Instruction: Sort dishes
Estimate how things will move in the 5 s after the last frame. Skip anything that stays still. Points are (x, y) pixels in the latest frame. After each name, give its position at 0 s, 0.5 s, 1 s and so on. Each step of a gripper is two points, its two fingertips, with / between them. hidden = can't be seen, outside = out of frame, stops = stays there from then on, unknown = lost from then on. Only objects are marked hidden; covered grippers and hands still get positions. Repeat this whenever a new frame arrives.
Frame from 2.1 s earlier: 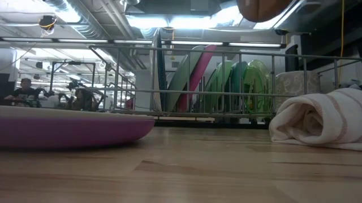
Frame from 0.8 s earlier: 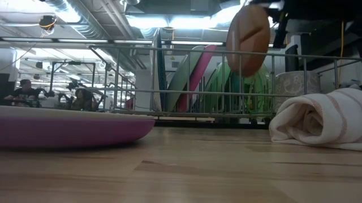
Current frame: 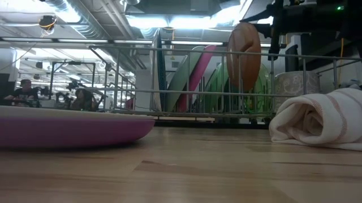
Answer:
orange divided plate: (244, 58) (244, 74) (245, 77) stops
robot's left gripper: outside outside outside outside outside outside (72, 9)/outside (21, 64)/(1, 57) outside outside outside
robot's right gripper: (239, 25)/(239, 26) (239, 42)/(239, 43) (238, 43)/(239, 49) (241, 45)/(243, 55) (249, 48)/(252, 56) (258, 41)/(263, 49) outside/(261, 2) outside/(256, 10) (251, 6)/(253, 19) stops

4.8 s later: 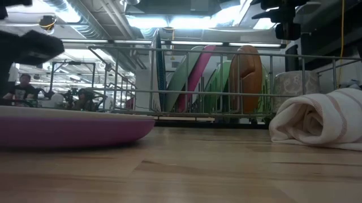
cream plate: (54, 123) (54, 121) (68, 97) (76, 88) (75, 104) (76, 114) (76, 125) (78, 122) (89, 126) (108, 113) (126, 99)
purple plate: (54, 131) (54, 128) (68, 102) (76, 93) (75, 109) (76, 121) (76, 133) (78, 132) (89, 134) (108, 119) (126, 104)
robot's left gripper: outside outside outside outside outside (34, 114)/(7, 112) (9, 122)/outside (0, 149)/outside outside (33, 79)/(33, 79) (64, 87)/(64, 87)

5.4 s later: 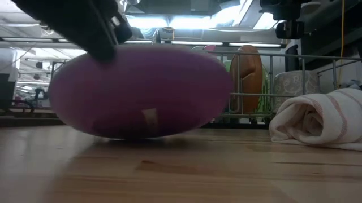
cream plate: (141, 88) (131, 99) (136, 86) (151, 69) (157, 64) (164, 58) hidden hidden (205, 43) (208, 45) (205, 22)
purple plate: (141, 92) (131, 104) (136, 90) (151, 75) (158, 70) (165, 64) (177, 55) (180, 86) (178, 141) (194, 140) (194, 140)
robot's left gripper: (106, 58)/(106, 58) (93, 106)/(93, 106) (90, 47)/(90, 47) (101, 20)/(101, 20) (105, 12)/(105, 12) outside outside outside outside outside outside
robot's right gripper: outside/(262, 10) (258, 8)/(259, 22) outside (258, 27)/(243, 43) (266, 28)/(246, 43) (272, 32)/(250, 45) (297, 27)/(267, 40) (297, 34)/(268, 42) (312, 30)/(305, 32) (292, 19)/(288, 21) outside

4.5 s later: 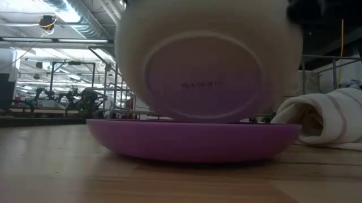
orange divided plate: hidden hidden (245, 80) (245, 80) (245, 80) (246, 80) (250, 80) (253, 81) stops
cream plate: (208, 45) (205, 22) (204, 8) (234, 0) (231, 7) (230, 28) (227, 34) (225, 39) (226, 48) (229, 58) (236, 68)
robot's left gripper: outside outside outside (73, 7)/(73, 7) (73, 34)/(73, 34) stops
robot's right gripper: (292, 19)/(288, 21) outside outside outside outside outside (219, 8)/(219, 9) (216, 5)/(216, 5) (212, 19)/(213, 20) (218, 26)/(218, 27) (229, 42)/(232, 45)

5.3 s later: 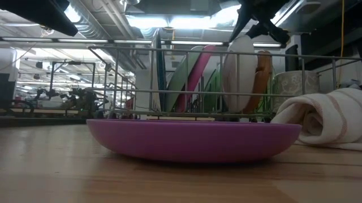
purple plate: (194, 140) (194, 140) (194, 140) (193, 140) (189, 139) (186, 139) (184, 138) (189, 135) (199, 116) (226, 52) (250, 10)
robot's left gripper: (75, 33)/(75, 33) (75, 33)/(75, 33) (75, 33)/(75, 33) (77, 25)/(77, 25) (80, 19)/(79, 19) stops
robot's right gripper: (230, 44)/(235, 48) (231, 44)/(242, 53) (245, 29)/(256, 36) outside (310, 33)/(283, 54) (297, 134)/(268, 120) (324, 151)/(269, 137) (276, 168)/(250, 154) (242, 143)/(241, 143) (227, 31)/(227, 33) outside

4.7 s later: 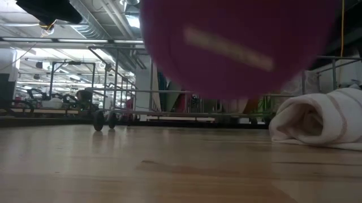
orange divided plate: (255, 82) (255, 82) (255, 82) (255, 82) (255, 82) (255, 82) (255, 82) (250, 82) stops
purple plate: (240, 17) (258, 5) (260, 1) (245, 4) (235, 14) (231, 33) (229, 53) (228, 69) (225, 76) (229, 73) (237, 69)
robot's right gripper: outside outside outside outside outside outside (230, 14)/(231, 15) (227, 38)/(228, 39) (222, 44)/(222, 46) (220, 36)/(223, 47) (234, 23)/(237, 34)

